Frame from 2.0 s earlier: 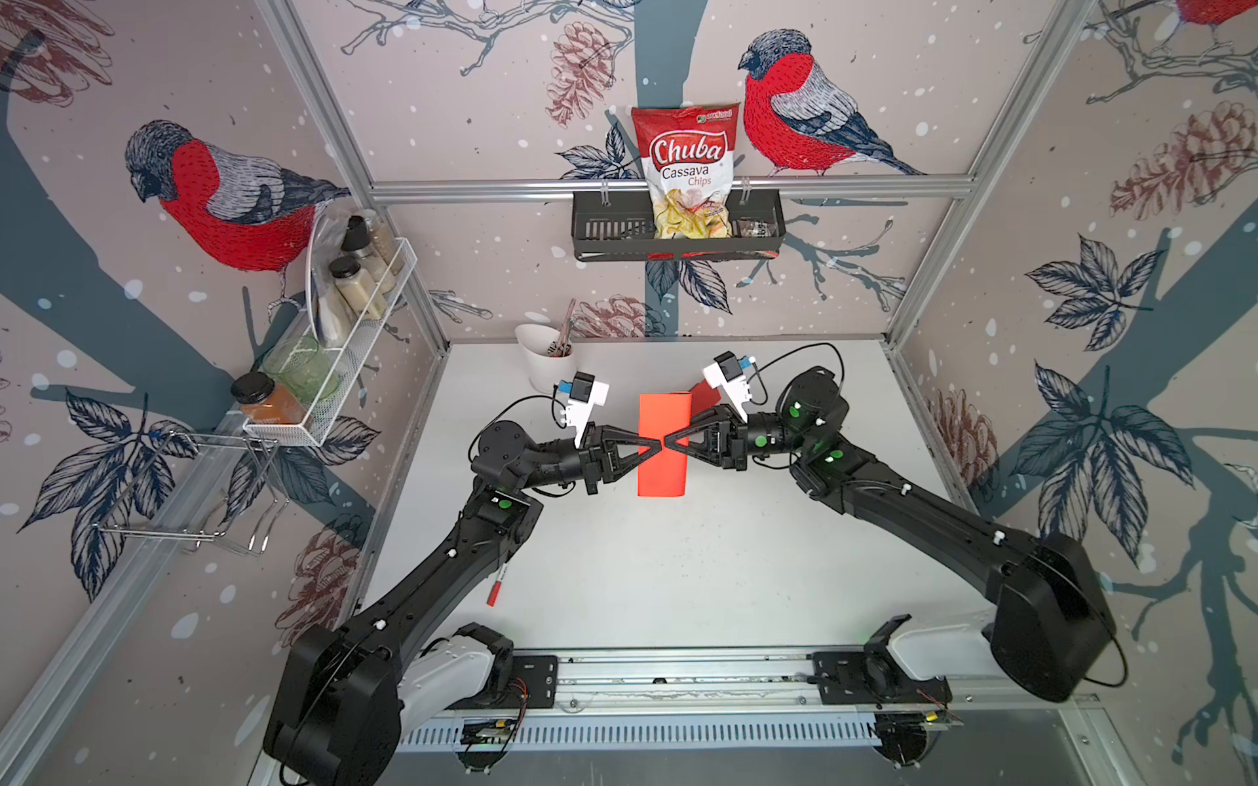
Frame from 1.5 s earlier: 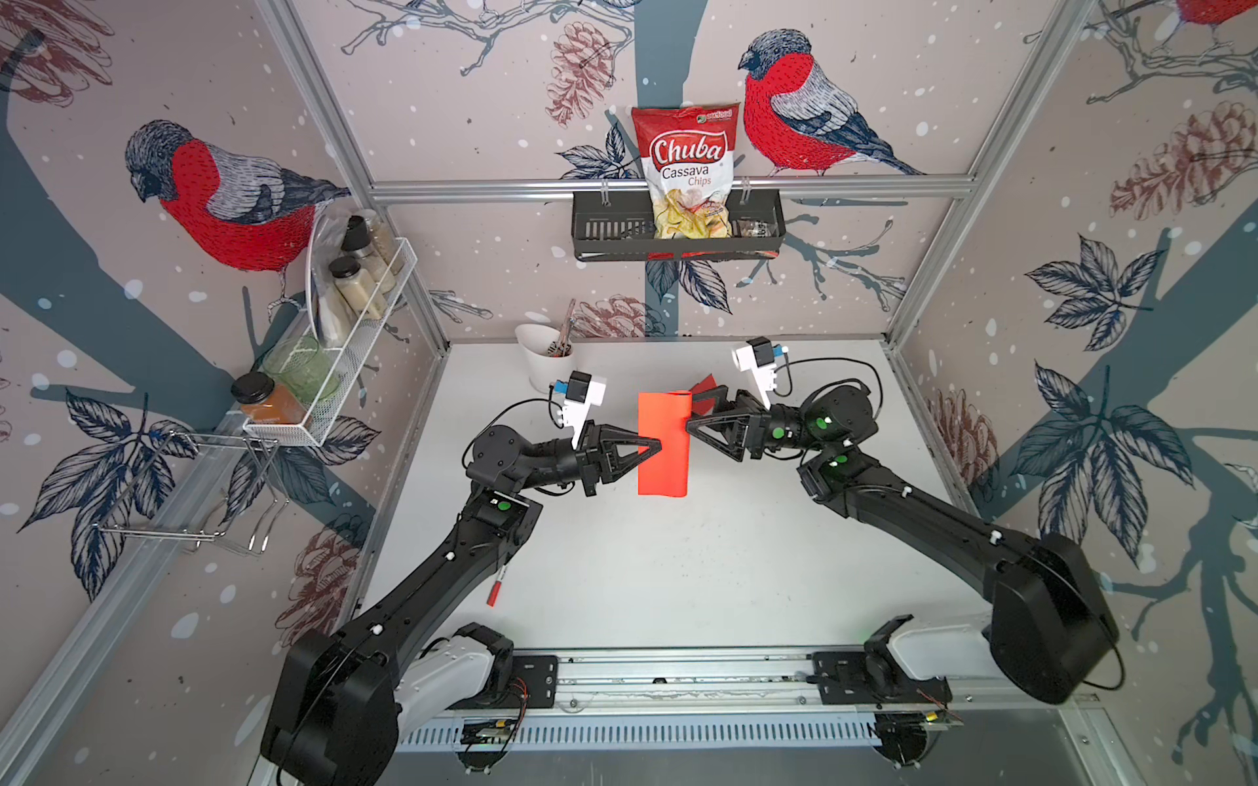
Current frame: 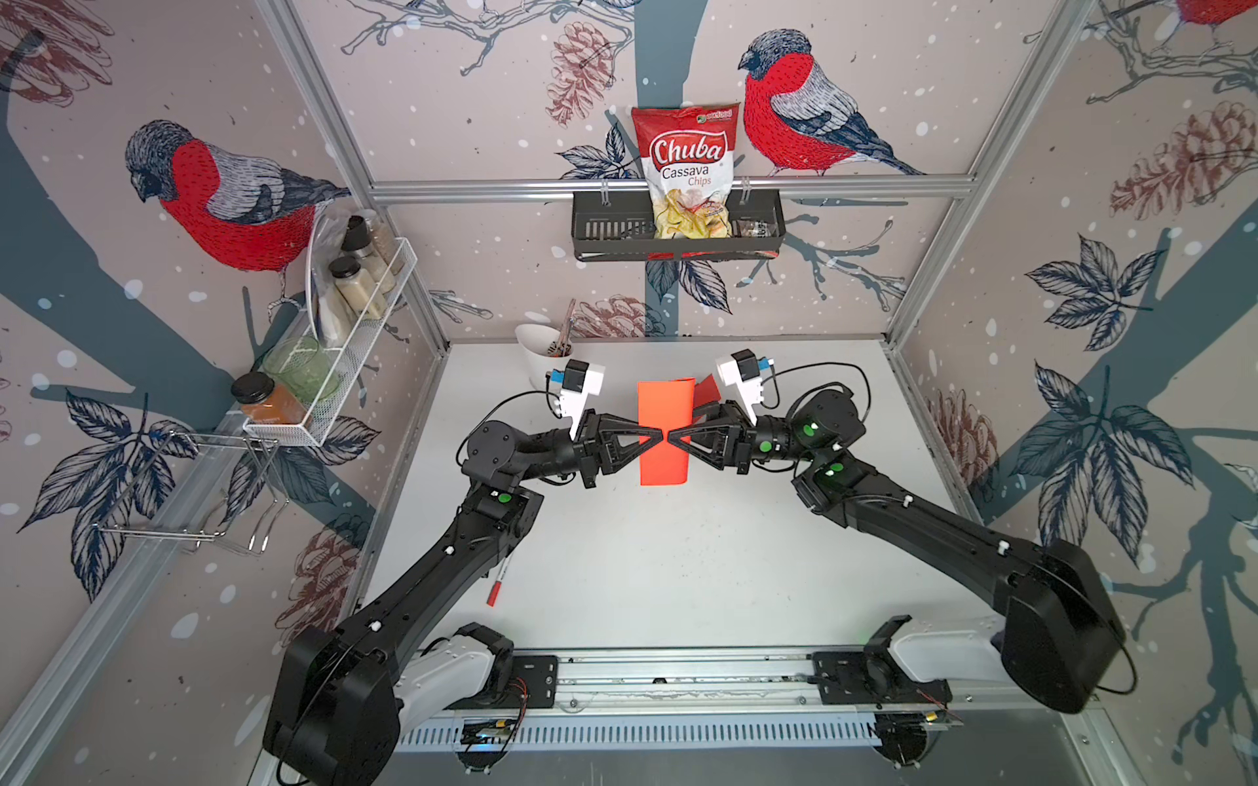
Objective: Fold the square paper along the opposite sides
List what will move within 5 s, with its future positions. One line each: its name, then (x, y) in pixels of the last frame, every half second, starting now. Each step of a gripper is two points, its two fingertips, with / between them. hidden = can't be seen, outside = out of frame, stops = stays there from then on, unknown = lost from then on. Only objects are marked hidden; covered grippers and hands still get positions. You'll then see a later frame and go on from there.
red folded paper: (664, 432) (664, 436) (664, 432) (664, 429) (664, 432) (664, 438) (664, 441) (663, 442) (666, 440) (670, 452) (664, 517)
robot's left gripper: (661, 433)/(661, 433) (659, 436)/(659, 436) (657, 430)/(657, 431) (656, 430)/(656, 430) (656, 430)/(656, 430) (655, 432)/(655, 432) (656, 441)/(656, 441) (656, 441)/(656, 441) (657, 442)/(657, 442) (669, 454)/(669, 454) (664, 511)/(664, 511)
robot's right gripper: (670, 435)/(666, 423) (676, 437)/(675, 433) (680, 472)/(672, 453) (686, 482)/(677, 458) (683, 477)/(682, 475) (698, 477)/(684, 438) (681, 406)/(677, 400) (686, 410)/(676, 392) (684, 402)/(683, 401) (708, 466)/(728, 440) (707, 504)/(714, 499)

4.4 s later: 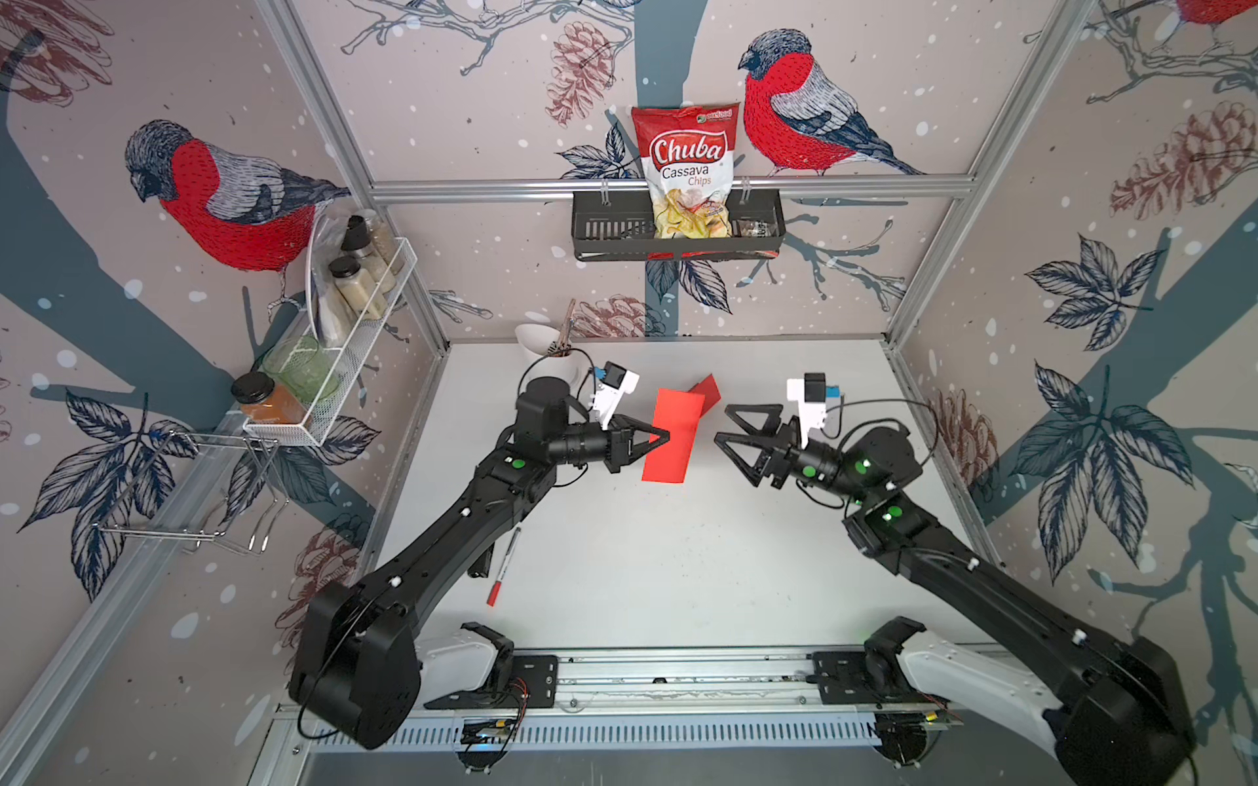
red folded paper: (672, 436) (662, 513) (663, 515) (663, 517) (665, 519) (669, 520) (673, 521) (671, 518) (667, 515) (660, 510) (655, 505)
robot's left gripper: (668, 436)/(668, 436) (664, 507)/(664, 507) (664, 508)/(668, 511) (669, 512)/(669, 513) (665, 515)/(669, 518) (667, 522)/(667, 522) (670, 525)/(670, 525) (671, 525)/(672, 525) (672, 523)/(672, 523) (650, 507)/(650, 507) (649, 507)/(650, 507)
robot's right gripper: (716, 436)/(726, 410) (710, 506)/(724, 494) (689, 509)/(693, 506) (672, 521)/(673, 520) (673, 527)/(674, 526) (677, 529)/(678, 529) (678, 526)/(679, 525) (702, 509)/(703, 509) (715, 497)/(716, 497) (683, 512)/(684, 511) (657, 516)/(658, 515)

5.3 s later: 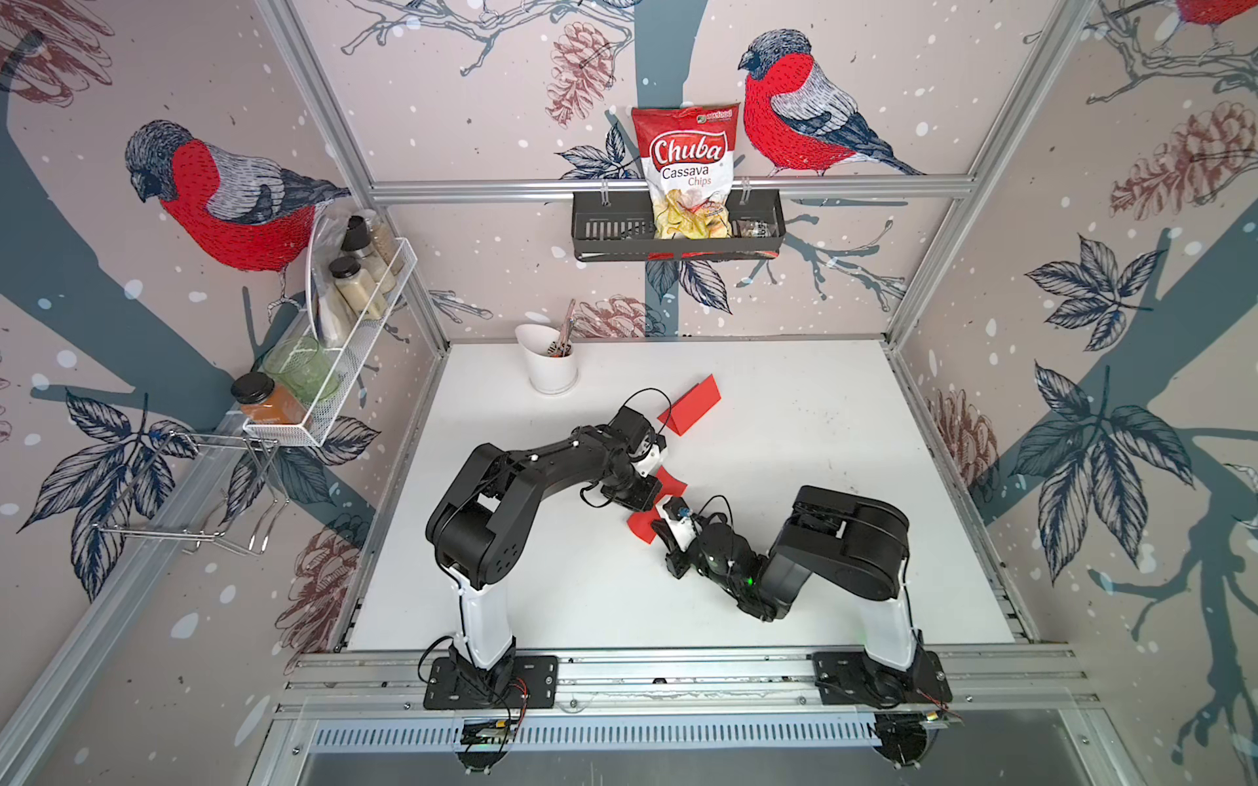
red folded paper: (657, 505) (658, 505) (658, 505) (655, 505) (647, 506) (669, 503) (684, 503) stops
robot's left gripper: (650, 507)/(650, 507) (650, 507)/(650, 507) (649, 508)/(650, 508) (649, 508)/(649, 508) (636, 509)/(636, 509) (670, 498)/(670, 498) (685, 509)/(692, 506) (673, 502)/(697, 497) (655, 505)/(688, 500) (625, 428)/(665, 430) (498, 456)/(535, 452)
robot's right gripper: (652, 525)/(653, 524) (646, 530)/(647, 530) (639, 536)/(640, 535) (633, 543)/(634, 542) (685, 471)/(686, 471) (730, 483)/(731, 483) (724, 488)/(725, 488) (715, 493)/(717, 492) (709, 489)/(712, 488) (728, 416)/(773, 412) (826, 451)/(879, 458)

